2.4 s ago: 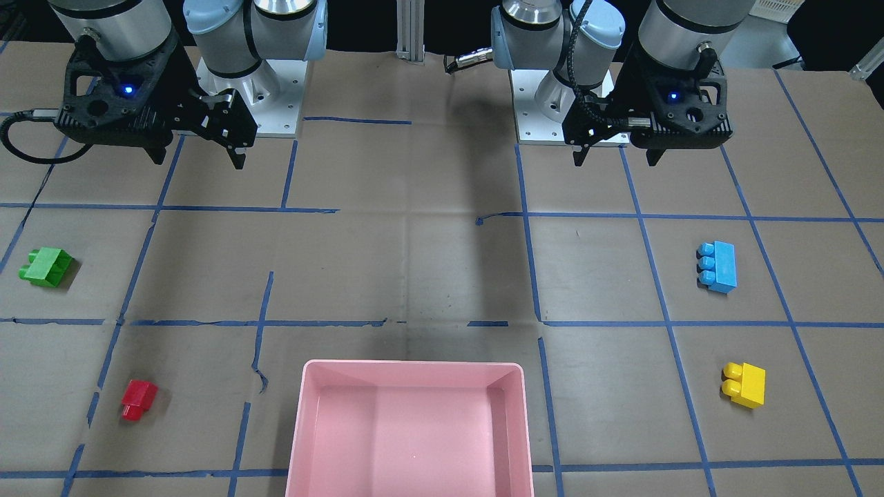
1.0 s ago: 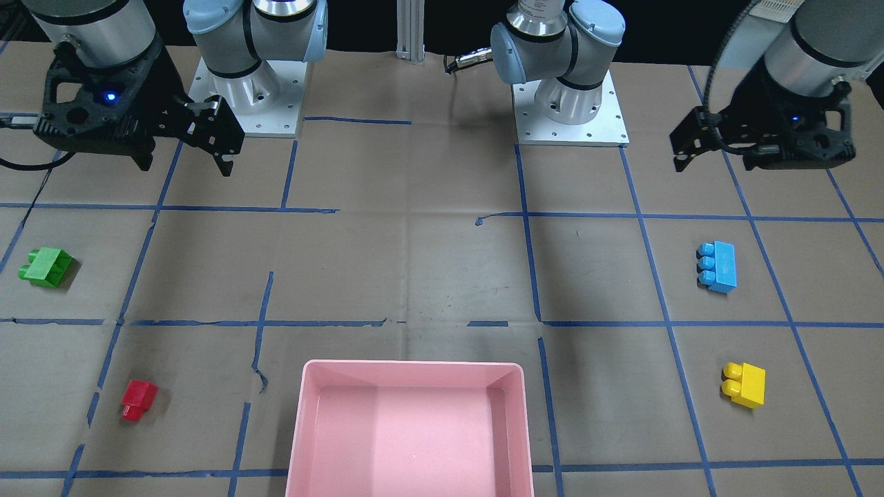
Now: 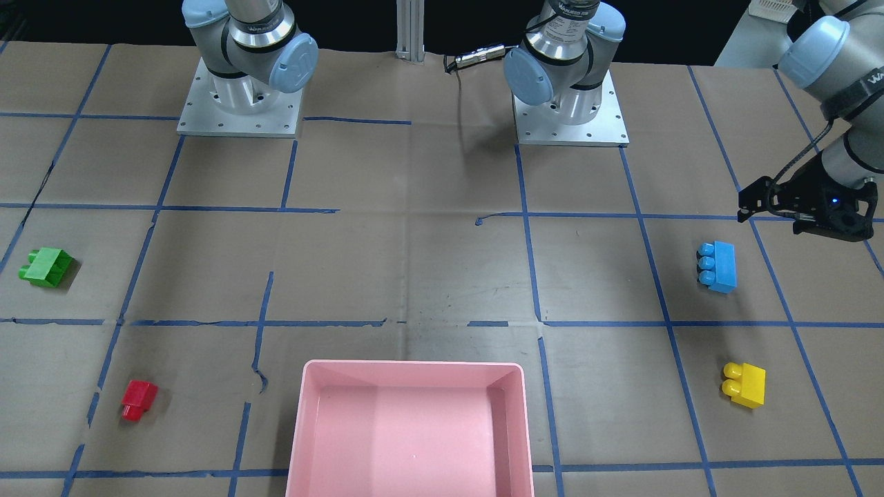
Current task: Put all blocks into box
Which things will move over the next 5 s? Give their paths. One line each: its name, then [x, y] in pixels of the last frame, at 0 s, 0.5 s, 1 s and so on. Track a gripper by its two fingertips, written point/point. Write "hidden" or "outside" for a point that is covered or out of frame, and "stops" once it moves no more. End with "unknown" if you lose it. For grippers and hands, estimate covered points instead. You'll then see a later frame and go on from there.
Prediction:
blue block: [717, 266] [717, 266] [717, 266] [718, 268] [725, 274] [703, 292] [653, 321] [593, 362] [518, 420] [473, 456] [482, 454]
green block: [47, 266] [47, 266] [47, 266] [47, 266] [47, 266] [47, 266] [46, 265] [46, 265] hidden hidden [93, 320]
robot's left gripper: [789, 230]/[738, 219] [764, 259]/[717, 246] [744, 271]/[701, 258] [728, 273]/[698, 263] [733, 274]/[705, 266] [740, 281]/[708, 271] [692, 303]/[653, 297] [589, 359]/[547, 355] [506, 432]/[464, 426] [513, 440]/[456, 429] [623, 399]/[558, 385]
robot's right gripper: outside outside [19, 256]/outside [52, 273]/[0, 268] [65, 271]/[15, 267] [71, 268]/[23, 263] [68, 269]/[32, 265] [53, 267]/[20, 264] [2, 282]/outside outside [119, 313]/[68, 309]

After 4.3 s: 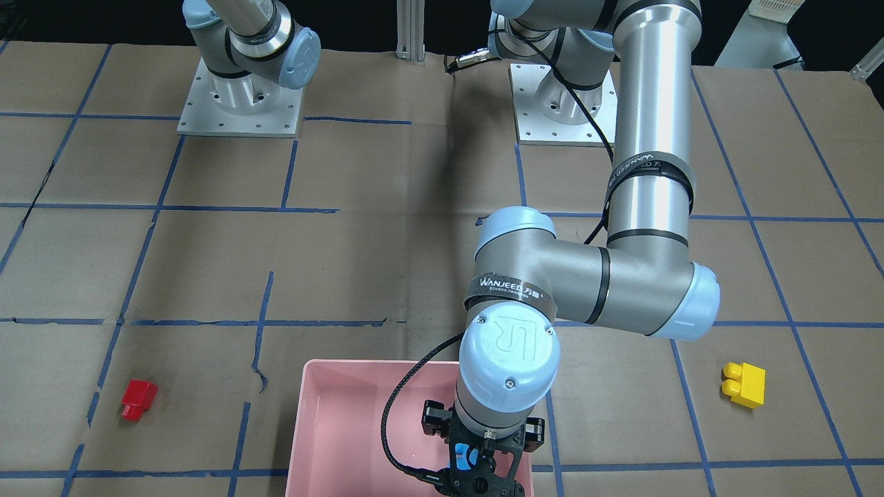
green block: hidden [93, 320] [181, 359] [324, 421] [341, 438] [341, 449] [341, 460] stops
yellow block: [745, 384] [745, 384] [745, 384] [745, 384] [745, 385] [745, 385] [745, 386] [726, 387] [673, 384] [601, 390] [513, 410]
robot's left gripper: [499, 444]/[453, 436] [578, 419]/[512, 405] [694, 365]/[632, 348] [760, 359]/[703, 338] [777, 371]/[724, 354] [775, 385]/[723, 369] [760, 387]/[720, 374] [745, 386]/[710, 374] [692, 379]/[654, 366] [621, 380]/[579, 370] [528, 407]/[487, 397]
robot's right gripper: outside [68, 307]/[16, 303] [228, 338]/[178, 334] [354, 411]/[309, 408] [373, 436]/[333, 435] [382, 424]/[319, 421] [340, 371]/[267, 365] [188, 363]/[106, 358] [71, 366]/outside [98, 391]/[30, 389] [145, 409]/[88, 403]

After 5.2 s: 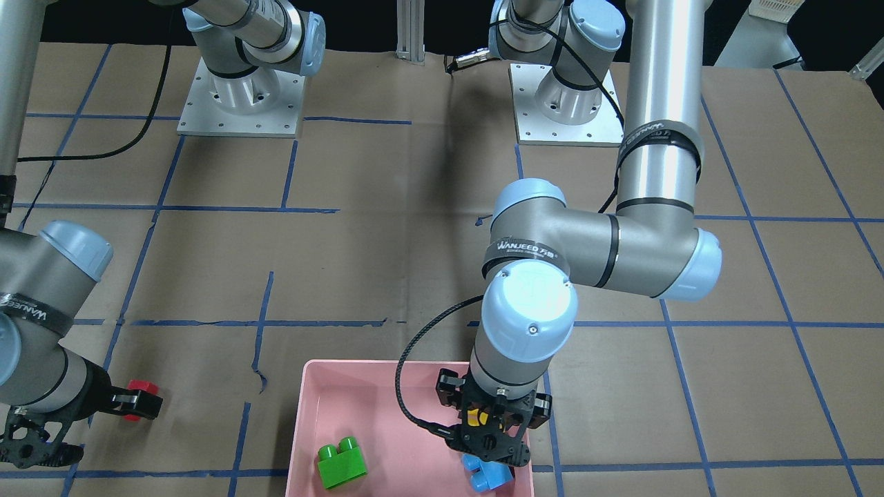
yellow block: [479, 418] [459, 423] [438, 428] stops
red block: [138, 399] [138, 399] [138, 399] [144, 402] [151, 406] [155, 407] hidden hidden hidden hidden [330, 395]
robot's left gripper: [506, 420]/[466, 410] [503, 423]/[443, 407] [536, 391]/[473, 376] [591, 324]/[525, 314] [616, 266]/[546, 258] [623, 242]/[551, 233] [628, 222]/[557, 214] [633, 216]/[562, 208] [637, 208]/[566, 201] stops
robot's right gripper: [153, 412]/[97, 406] [158, 411]/[111, 406] [148, 410]/[128, 408] [135, 416]/[112, 414] [121, 420]/[93, 420] [254, 424]/[225, 424] [353, 442]/[328, 441] [375, 442]/[325, 441] [377, 435]/[309, 434] [339, 414]/[266, 415] [229, 321]/[149, 323]

